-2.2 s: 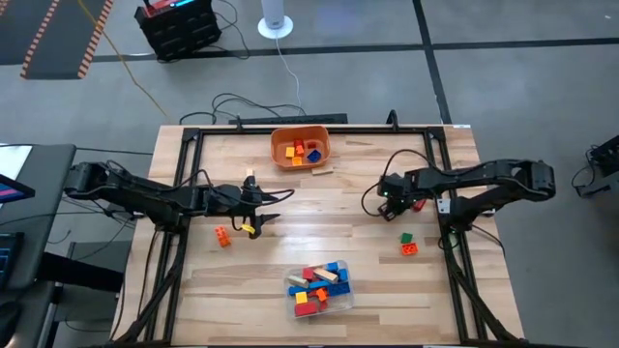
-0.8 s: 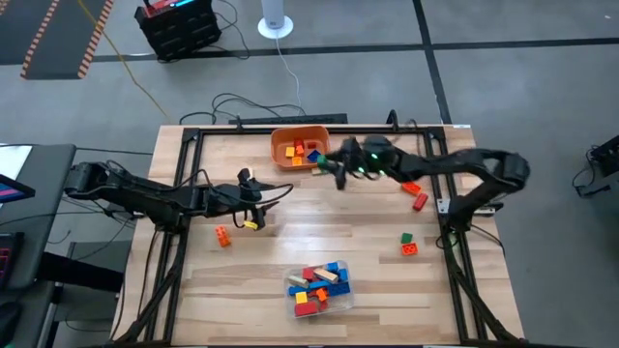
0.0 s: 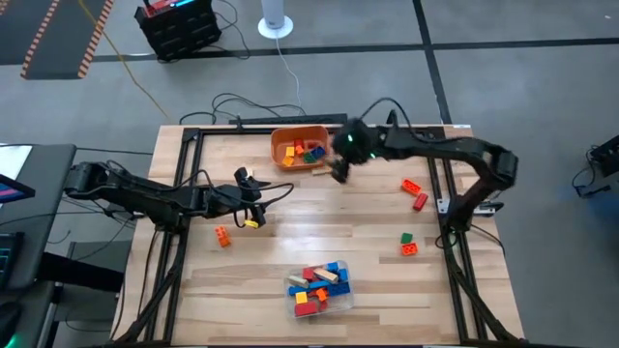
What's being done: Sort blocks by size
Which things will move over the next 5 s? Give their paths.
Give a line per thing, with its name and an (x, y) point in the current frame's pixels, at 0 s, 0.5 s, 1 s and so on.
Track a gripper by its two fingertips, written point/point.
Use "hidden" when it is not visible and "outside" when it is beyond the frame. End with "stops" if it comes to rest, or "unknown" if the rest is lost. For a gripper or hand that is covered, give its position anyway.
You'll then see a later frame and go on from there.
green square brick: (406, 238) hidden hidden hidden hidden (343, 182) (319, 142) (312, 148) stops
robot's left gripper: (271, 184)/(277, 198) (272, 187)/(278, 201) (273, 189)/(278, 204) (273, 189)/(278, 204) (273, 189)/(278, 203) (273, 188)/(278, 202) (274, 187)/(279, 201) (272, 186)/(277, 200) (265, 189)/(271, 203) (264, 196)/(269, 209) (264, 195)/(270, 209)
robot's right gripper: (328, 165)/(334, 154) (396, 223)/(404, 212) (406, 236)/(415, 225) (406, 235)/(410, 228) (398, 226)/(399, 225) (358, 192)/(358, 192) (324, 131)/(324, 130) (309, 142)/(312, 137) (342, 172)/(347, 160) (397, 187)/(406, 178) (404, 188)/(413, 180)

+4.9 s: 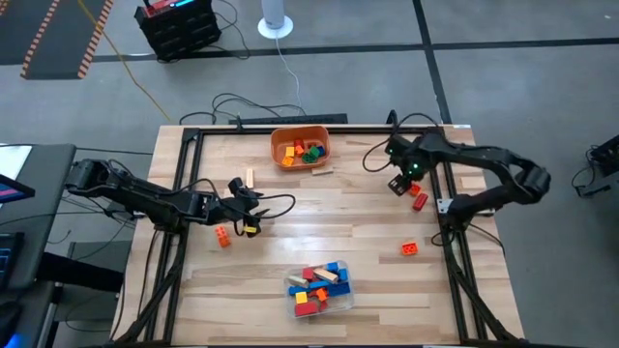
long orange brick: (411, 187) (409, 189) (374, 229) (338, 270) (330, 282) (330, 289) (335, 302) stops
robot's right gripper: (404, 186)/(413, 177) (405, 196)/(412, 187) (365, 217)/(367, 210) (339, 284)/(335, 273) (334, 295)/(331, 284) (333, 295)/(330, 282) (365, 278)/(369, 263) (402, 255)/(402, 240) (415, 255)/(414, 240) (413, 254)/(411, 243) (350, 208)/(350, 199)

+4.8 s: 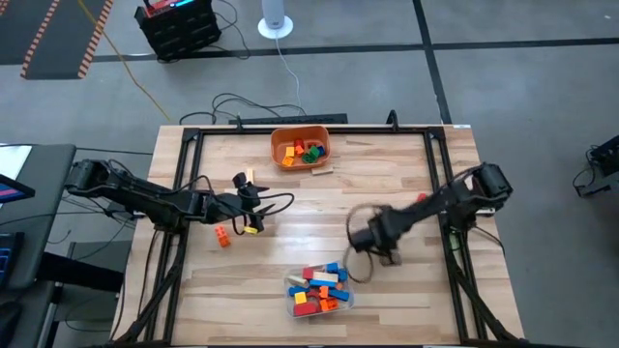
plain wooden block: (250, 178) (250, 178) (250, 178) (250, 178) hidden hidden hidden (288, 241) (302, 276) hidden (291, 284)
robot's left gripper: (270, 189)/(275, 203) (265, 180)/(272, 193) (250, 174)/(259, 185) (238, 168)/(250, 174) (244, 171)/(256, 175) (252, 175)/(259, 179) (266, 184)/(269, 188) (292, 241)/(292, 247) (311, 282)/(310, 290) (298, 262)/(297, 274) (221, 234)/(217, 245)
robot's right gripper: (388, 241)/(386, 232) (314, 161)/(317, 152) (306, 156)/(311, 139) (309, 168)/(317, 149) (332, 173)/(341, 152) (349, 168)/(359, 150) (368, 155)/(380, 139) (371, 143)/(385, 130) (371, 145)/(385, 132) (369, 142)/(383, 130) (364, 145)/(377, 131)

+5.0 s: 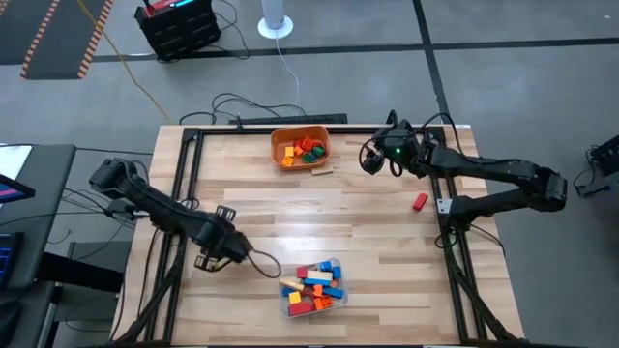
robot's left gripper: (221, 234)/(217, 245) (226, 236)/(220, 246) (225, 233)/(214, 246) (224, 229)/(216, 235) (254, 234)/(249, 241) (305, 285)/(300, 295) (297, 277)/(291, 293) (240, 210)/(239, 226) (211, 203)/(212, 218) (207, 204)/(208, 219) (211, 206)/(210, 212)

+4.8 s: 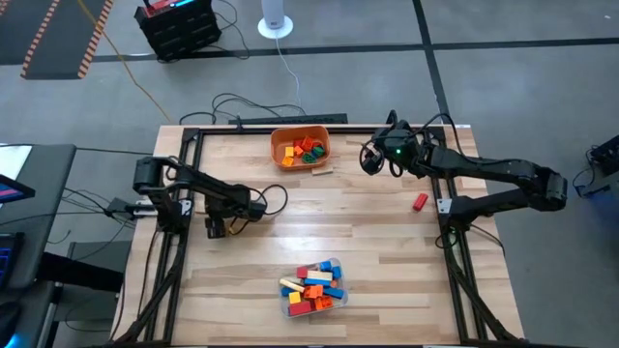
plain wooden block: (206, 209) hidden hidden (245, 205) (245, 205) hidden hidden hidden (292, 283) stops
robot's left gripper: (206, 205)/(207, 217) (217, 208)/(217, 212) (251, 208)/(251, 208) (250, 200)/(246, 212) (248, 202)/(243, 212) (250, 214)/(248, 220) (288, 231)/(287, 238) (298, 281)/(295, 288) (305, 253)/(302, 267) (311, 185)/(311, 197) (317, 203)/(317, 213)
robot's right gripper: (362, 145)/(375, 131) (362, 145)/(375, 131) (362, 145)/(375, 131) (362, 145)/(375, 131) (362, 145)/(375, 131) (362, 146)/(375, 131) (364, 144)/(377, 131) (363, 145)/(377, 132) (363, 145)/(377, 132) (360, 159)/(370, 144) (341, 174)/(347, 159)

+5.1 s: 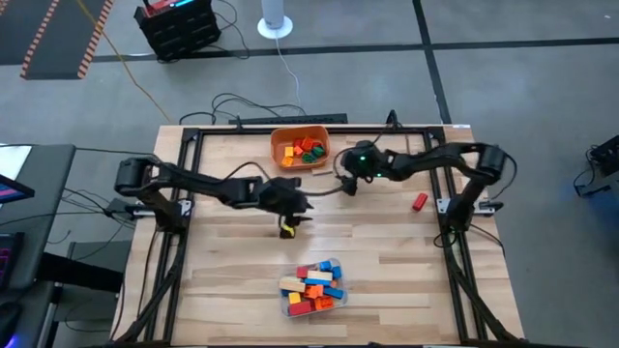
plain wooden block: (322, 171) (322, 171) (323, 172) (324, 174) (328, 191) (322, 252) (332, 293) stops
robot's left gripper: (314, 208)/(313, 218) (300, 215)/(299, 224) (300, 212)/(299, 222) (299, 212)/(298, 222) (295, 211)/(295, 221) (291, 210)/(292, 220) (291, 210)/(292, 219) (290, 211)/(290, 220) (286, 212)/(287, 221) stops
robot's right gripper: (336, 176)/(342, 161) (326, 175)/(330, 159) (325, 179)/(328, 165) (330, 180)/(331, 172) (337, 195)/(338, 188) (331, 252)/(329, 244) (332, 290)/(329, 277) (395, 229)/(395, 213) (426, 212)/(420, 197) (423, 206)/(416, 193) (421, 207)/(414, 197)

